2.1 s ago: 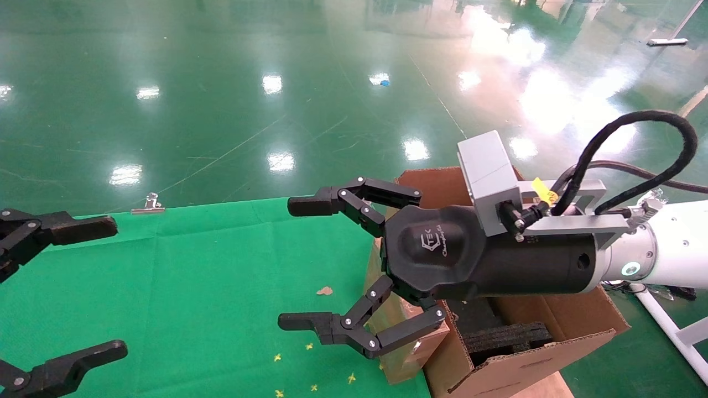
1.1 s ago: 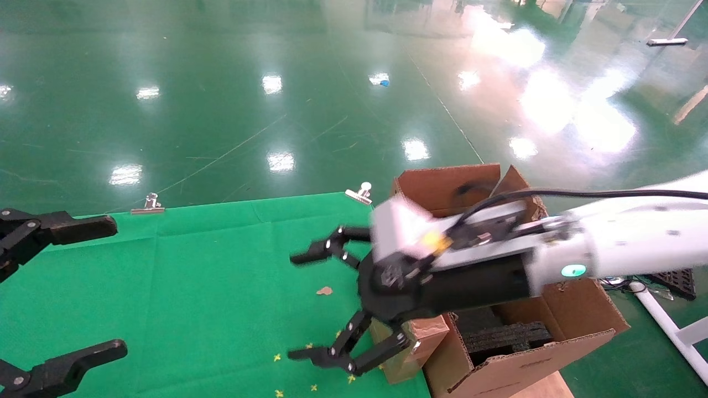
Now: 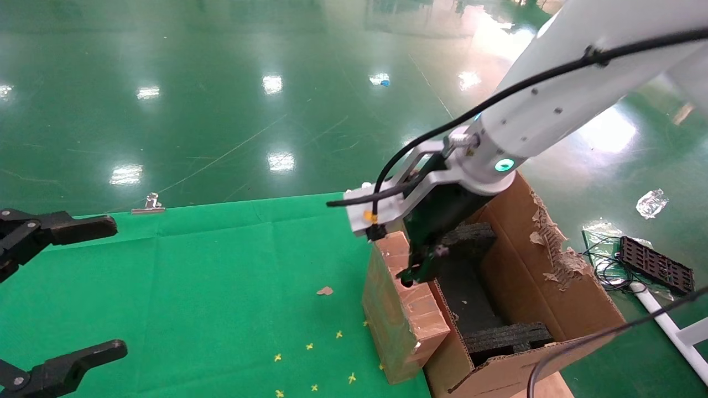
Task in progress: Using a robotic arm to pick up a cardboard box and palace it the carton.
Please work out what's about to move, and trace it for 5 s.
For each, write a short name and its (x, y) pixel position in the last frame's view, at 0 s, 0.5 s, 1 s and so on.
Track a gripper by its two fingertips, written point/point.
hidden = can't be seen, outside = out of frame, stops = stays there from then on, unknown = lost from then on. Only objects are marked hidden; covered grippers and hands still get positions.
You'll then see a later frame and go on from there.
small taped cardboard box: (405, 307) (405, 307) (405, 307) (405, 307) (406, 307) (403, 254) (399, 187) (396, 120) (485, 118) (529, 220) (539, 253)
robot's left gripper: outside/(25, 280) outside/(25, 280) outside/(25, 280) outside/(25, 280) outside/(25, 280) outside/(29, 282) (49, 376)/(44, 293) (60, 345)/(58, 313) (62, 332)/(61, 324) (62, 333)/(61, 323) (59, 350)/(56, 309)
robot's right gripper: (391, 293)/(375, 243) (414, 303)/(396, 253) (418, 302)/(409, 252) (398, 310)/(421, 274) (395, 310)/(423, 282) (402, 314)/(427, 287) (404, 306)/(419, 289) (395, 179)/(403, 172) (491, 144)/(500, 141) (532, 221)/(541, 218) (543, 246)/(551, 244)

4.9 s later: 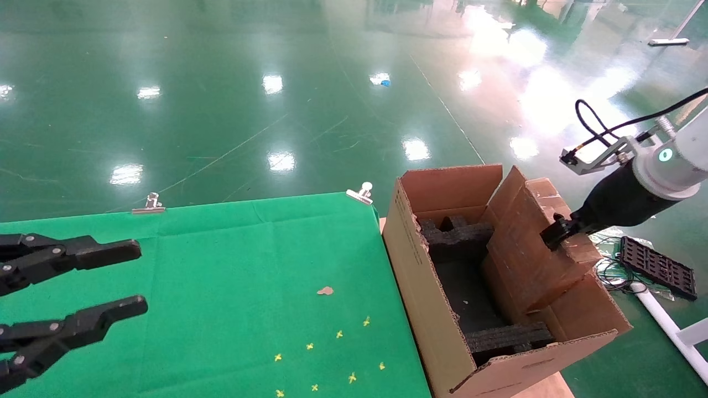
small taped cardboard box: (541, 250) (531, 263) (512, 274) (510, 276) (511, 279) (513, 283) (513, 283) (492, 295) stops
robot's left gripper: (60, 345)/(58, 313) (49, 376)/(44, 293) outside/(29, 282) outside/(25, 280) stops
robot's right gripper: (544, 243)/(552, 241) (531, 262)/(538, 260) (510, 279)/(516, 277) (510, 286)/(516, 284) (509, 285)/(522, 280) (500, 265)/(526, 255) (491, 242)/(522, 230) (484, 272)/(514, 259) (463, 204)/(490, 188) (415, 175)/(439, 155) (359, 198)/(379, 171)

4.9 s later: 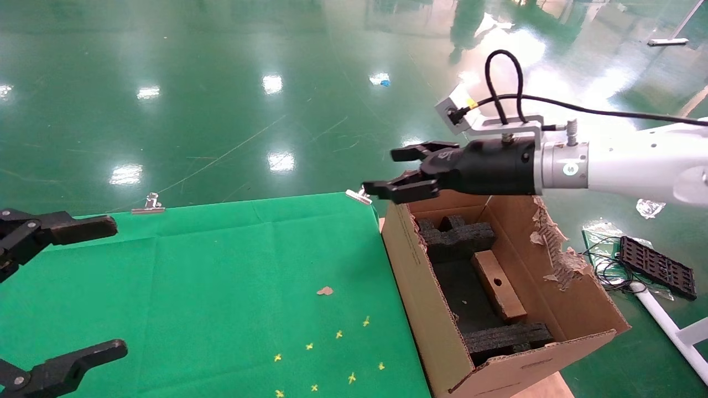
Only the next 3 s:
robot's right gripper: (369, 193)/(390, 168) (326, 219)/(343, 181) (300, 264)/(311, 202) (295, 330)/(297, 236) (295, 329)/(298, 236) stops

